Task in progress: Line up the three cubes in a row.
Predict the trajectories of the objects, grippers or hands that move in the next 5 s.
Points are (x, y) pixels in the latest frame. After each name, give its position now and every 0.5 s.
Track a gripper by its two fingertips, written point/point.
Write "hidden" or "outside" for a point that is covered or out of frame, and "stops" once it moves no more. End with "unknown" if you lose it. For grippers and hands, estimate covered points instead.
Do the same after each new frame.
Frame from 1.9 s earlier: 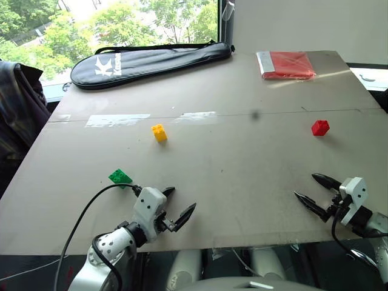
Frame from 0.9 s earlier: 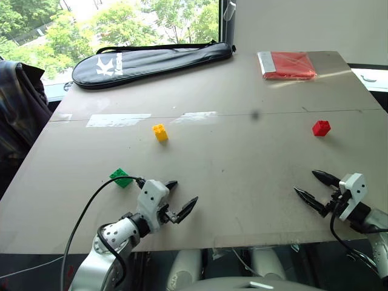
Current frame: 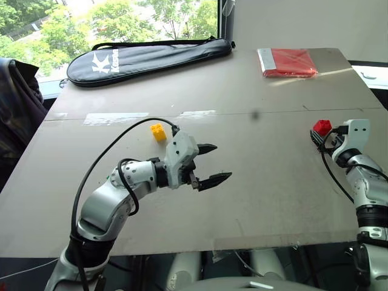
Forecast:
red cube: (322, 128) (319, 124) (305, 132) (272, 167) (266, 167) (266, 166) (266, 165) (267, 165) stops
green cube: (119, 179) hidden hidden hidden hidden hidden (113, 181) (115, 179) (117, 178) (155, 174) (193, 170)
left gripper: (218, 147)/(232, 173) (231, 142)/(244, 172) (226, 149)/(238, 177) (216, 165)/(224, 195) (210, 168)/(218, 200) (188, 168)/(204, 192) (165, 168)/(189, 185) (123, 181)/(150, 193) (101, 178)/(129, 187) (149, 173)/(167, 183) (196, 168)/(205, 179)
right gripper: (327, 129)/(311, 130) (323, 126)/(312, 127) (309, 132)/(299, 136) (273, 161)/(272, 176) (267, 159)/(266, 174) (279, 154)/(278, 175) (292, 149)/(290, 176) (293, 157)/(295, 190) (292, 156)/(295, 192) (294, 158)/(296, 194) (297, 161)/(297, 195)

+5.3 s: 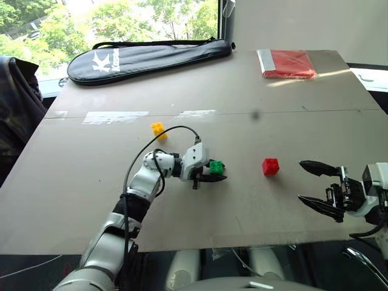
green cube: (216, 168) (232, 167) (242, 165) stops
yellow cube: (158, 131) (158, 131) (158, 131) (155, 132) (156, 132) (157, 132) (158, 131) (159, 130) (197, 150) (221, 165) (217, 167)
left gripper: (225, 165)/(227, 177) (240, 165)/(242, 178) (250, 164)/(252, 178) (236, 156)/(239, 180) (181, 133)/(197, 150) (152, 129)/(177, 136) (149, 128)/(173, 131) (152, 126)/(169, 127) (199, 145)/(206, 153) (227, 160)/(229, 176) (224, 158)/(224, 184)
right gripper: (299, 162)/(298, 196) (301, 162)/(297, 194) (302, 161)/(297, 193) (303, 161)/(298, 194) (301, 148)/(296, 179) (302, 139)/(296, 168) (304, 141)/(297, 169) (305, 145)/(298, 172) (305, 152)/(299, 181) (305, 157)/(299, 187) (305, 159)/(299, 189)

